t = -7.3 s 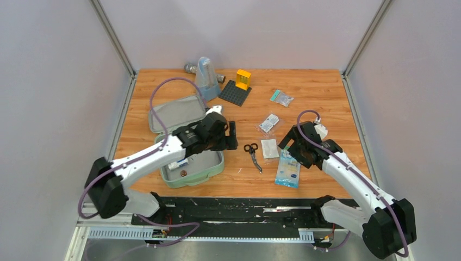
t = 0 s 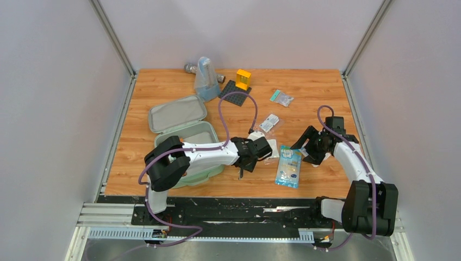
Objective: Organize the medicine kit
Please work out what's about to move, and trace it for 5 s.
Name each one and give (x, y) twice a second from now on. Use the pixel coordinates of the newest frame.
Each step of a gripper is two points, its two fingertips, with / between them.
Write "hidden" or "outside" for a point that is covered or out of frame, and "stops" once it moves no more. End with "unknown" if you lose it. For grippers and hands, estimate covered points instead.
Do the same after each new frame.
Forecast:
robot's left gripper: (238, 162)/(248, 166) (238, 166)/(246, 170) (245, 169)/(245, 169) (245, 166)/(245, 166) (239, 162)/(249, 167) (246, 146)/(255, 150) (240, 145)/(248, 148) (241, 147)/(248, 149) (247, 148)/(247, 148) stops

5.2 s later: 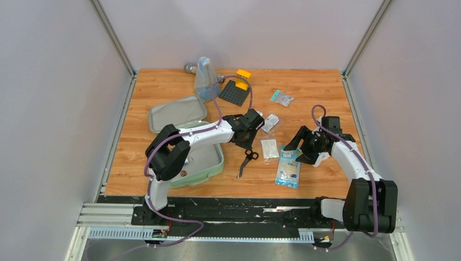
black-handled scissors: (247, 162) (247, 162) (246, 162) (250, 168) (254, 176) (256, 186) (258, 193) stops
robot's left gripper: (247, 147)/(247, 147) (237, 154)/(244, 157) (241, 161)/(251, 165) (240, 165)/(246, 167) (251, 181)/(253, 182) (251, 196)/(255, 198) (238, 194)/(249, 202) (238, 200)/(250, 207) (241, 201)/(254, 207) (247, 202)/(254, 205) (251, 203)/(253, 204)
robot's right gripper: (284, 149)/(296, 159) (265, 155)/(277, 162) (262, 153)/(275, 159) (266, 150)/(279, 157) (268, 157)/(281, 164) (266, 166)/(278, 174) (265, 167)/(277, 174) stops

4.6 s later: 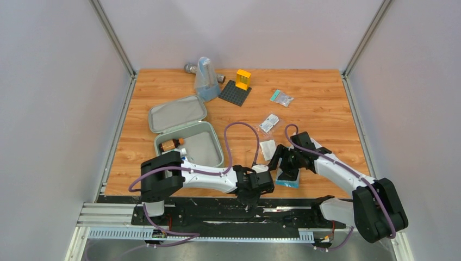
black-handled scissors: (256, 193) (256, 193) (252, 189) (233, 149) (201, 132) (197, 139) (197, 148) (199, 152) stops
robot's left gripper: (248, 203)/(253, 205) (251, 203)/(253, 204) (245, 195)/(247, 196) (229, 166)/(231, 166) (195, 144)/(197, 143) (196, 148)/(197, 148) (199, 156)/(201, 155) (203, 160)/(204, 159) (198, 161)/(211, 151) (201, 147)/(218, 139) (223, 144)/(241, 144)
robot's right gripper: (266, 170)/(278, 177) (266, 170)/(278, 177) (266, 169)/(278, 176) (265, 161)/(278, 168) (265, 157)/(277, 164) (265, 156)/(278, 163) (266, 155)/(279, 161) (266, 153)/(279, 160) (267, 154)/(282, 160) (282, 149)/(299, 159) (291, 158)/(304, 168)

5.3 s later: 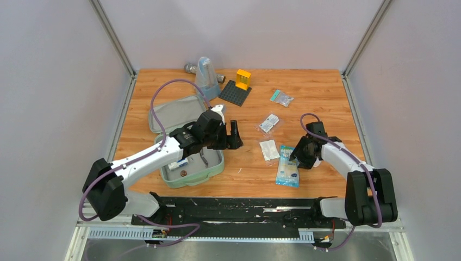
light blue plastic pouch: (289, 167) (283, 161) (275, 156) (271, 154) (265, 155) (249, 154) (228, 151) (208, 149) (203, 149) stops
robot's left gripper: (225, 144)/(242, 144) (229, 146)/(246, 146) (241, 145)/(256, 144) (259, 147)/(267, 148) (262, 150)/(262, 150) (234, 138)/(234, 138) (202, 139)/(202, 139) (195, 145)/(195, 145) (197, 148)/(198, 148) (187, 152)/(202, 145) (189, 145)/(205, 138)
robot's right gripper: (291, 160)/(298, 165) (293, 156)/(294, 157) (280, 150)/(281, 151) (274, 147)/(275, 149) (272, 146)/(277, 151) (276, 146)/(284, 153) (276, 147)/(284, 154) (276, 147)/(284, 154) (276, 147)/(284, 154) (276, 147)/(285, 154) (299, 131)/(317, 143)

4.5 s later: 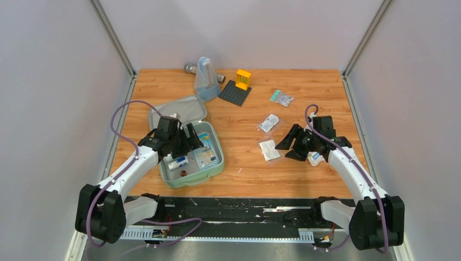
white and blue sachet: (315, 151) (315, 151) (315, 151) (309, 153) (304, 153) (301, 153) (298, 152) (295, 152) (292, 151) (289, 151) (287, 150)
robot's left gripper: (187, 153)/(202, 145) (189, 145)/(204, 138) (196, 145)/(211, 138) (200, 146)/(215, 140) (203, 146)/(218, 140) (206, 146)/(221, 142) (206, 147)/(221, 142) (206, 147)/(221, 142) stops
robot's right gripper: (276, 147)/(285, 154) (298, 131)/(316, 143) (321, 135)/(337, 151) (304, 141)/(318, 154) (287, 141)/(298, 154) (303, 141)/(316, 154) (297, 147)/(307, 157) (293, 151)/(300, 157) (297, 151)/(297, 151) (298, 144)/(298, 144) (293, 144)/(294, 145)

